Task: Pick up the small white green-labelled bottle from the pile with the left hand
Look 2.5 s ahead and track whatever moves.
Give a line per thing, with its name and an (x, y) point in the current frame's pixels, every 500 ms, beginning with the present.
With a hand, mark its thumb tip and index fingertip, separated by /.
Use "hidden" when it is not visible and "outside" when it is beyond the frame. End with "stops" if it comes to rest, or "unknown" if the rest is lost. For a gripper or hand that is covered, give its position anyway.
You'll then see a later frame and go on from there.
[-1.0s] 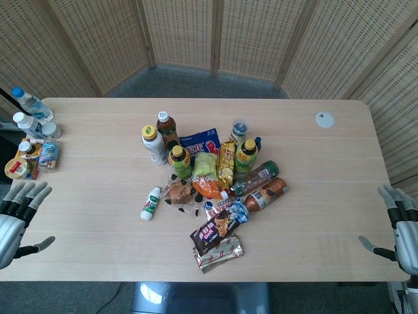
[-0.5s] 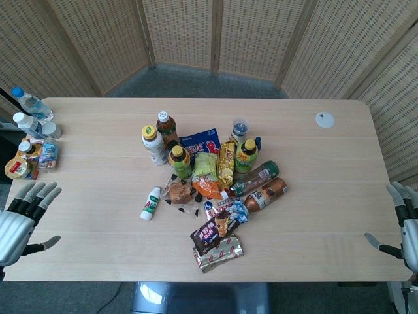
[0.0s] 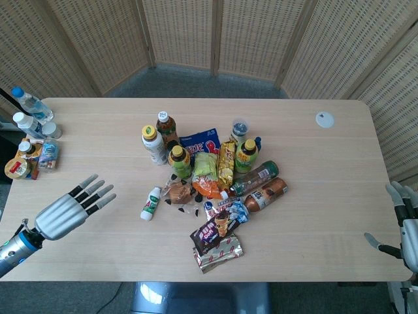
small white green-labelled bottle: (151, 203) (151, 203) (151, 203) (152, 203) (137, 207) hidden
left robot hand: (85, 216)/(116, 195) (120, 213)/(146, 201) (134, 216)/(158, 208) (146, 217)/(168, 210) (145, 216)/(152, 217) (140, 213)/(148, 214)
right robot hand: (364, 234)/(387, 185) (366, 232)/(390, 183) (371, 231)/(396, 182) stops

